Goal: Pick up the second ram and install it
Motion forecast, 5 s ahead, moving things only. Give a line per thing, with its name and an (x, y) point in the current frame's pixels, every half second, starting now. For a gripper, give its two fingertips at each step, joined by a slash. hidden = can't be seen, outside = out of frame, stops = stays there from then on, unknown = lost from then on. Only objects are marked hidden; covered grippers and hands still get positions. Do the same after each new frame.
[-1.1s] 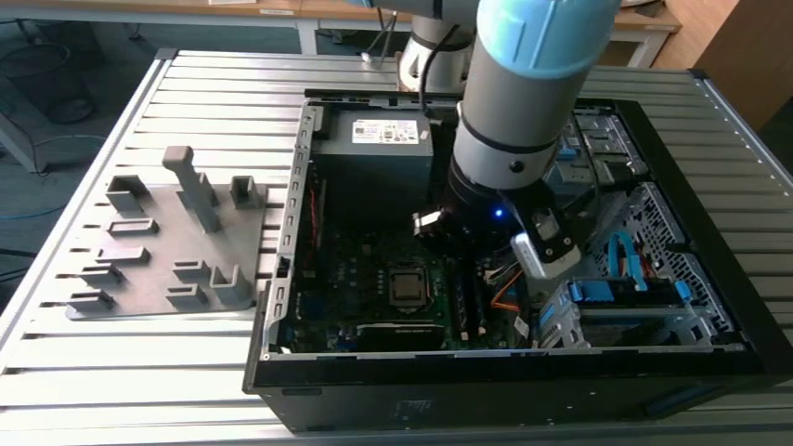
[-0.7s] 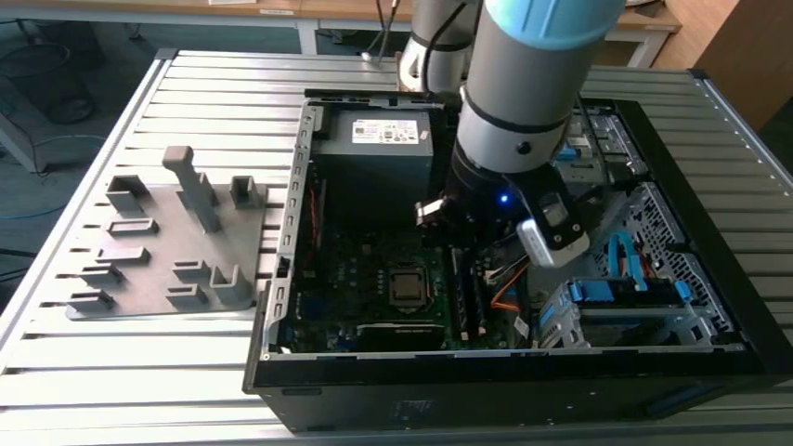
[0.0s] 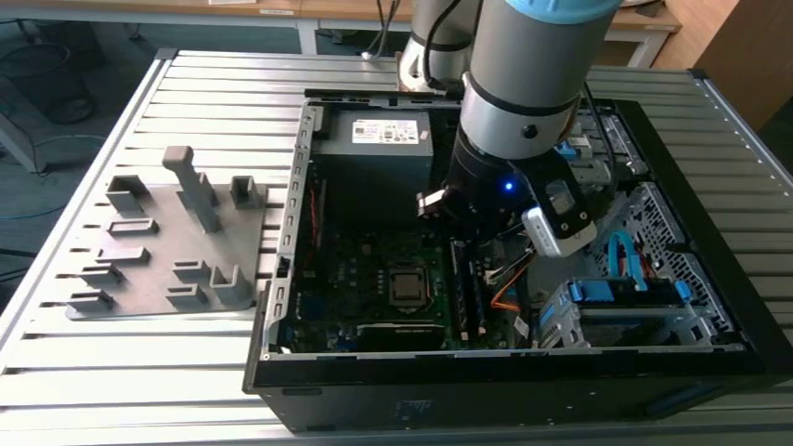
gripper: (467, 253)/(467, 253) (468, 253)/(467, 253) (467, 254)/(467, 254) (465, 254)/(465, 254) (462, 249)/(462, 249) (459, 241)/(459, 241) (457, 241)/(457, 241) stops

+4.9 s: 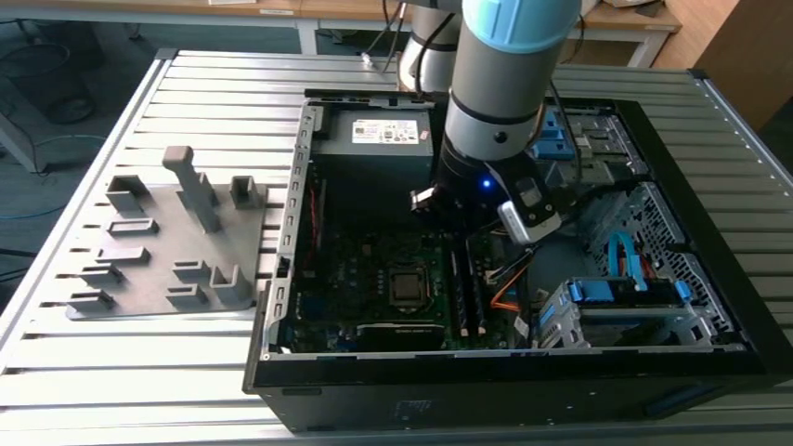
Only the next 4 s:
gripper: (456, 245)/(456, 245) (458, 257)/(458, 257) (459, 269)/(459, 269) (461, 284)/(460, 284) (460, 293)/(460, 293) (460, 294)/(460, 294) (462, 290)/(462, 290) (463, 284)/(463, 284) (463, 278)/(463, 278)

